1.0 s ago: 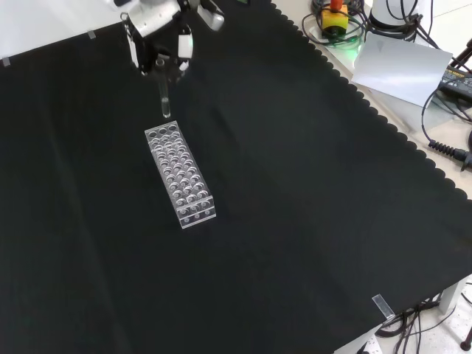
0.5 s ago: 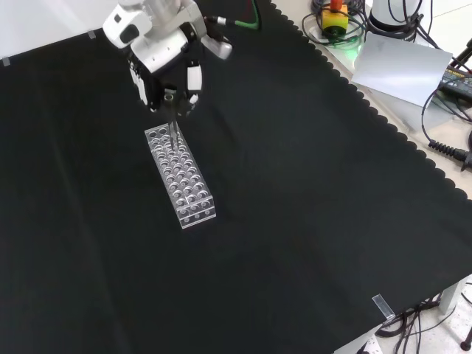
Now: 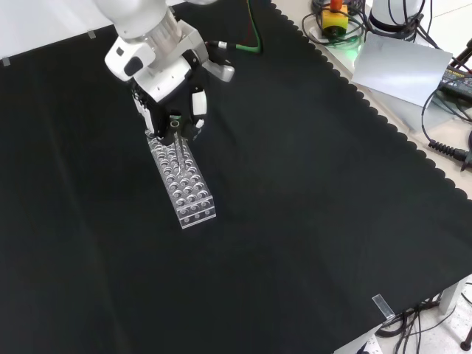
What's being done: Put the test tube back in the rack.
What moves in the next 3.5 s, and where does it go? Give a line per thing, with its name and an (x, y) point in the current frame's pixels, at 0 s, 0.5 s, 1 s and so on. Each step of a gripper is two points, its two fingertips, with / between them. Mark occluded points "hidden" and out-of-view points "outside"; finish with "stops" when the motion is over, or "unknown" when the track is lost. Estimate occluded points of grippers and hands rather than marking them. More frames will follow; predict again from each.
clear test tube: (178, 149) (180, 162) (180, 166) (182, 168) (184, 175) (186, 181) (188, 185) (191, 188)
robot gripper: (171, 136)/(183, 133) (173, 151)/(184, 148) (171, 153)/(183, 150) (174, 156)/(185, 152) (175, 165)/(187, 160) (177, 171)/(189, 167) (179, 175)/(191, 171) (183, 179)/(195, 175)

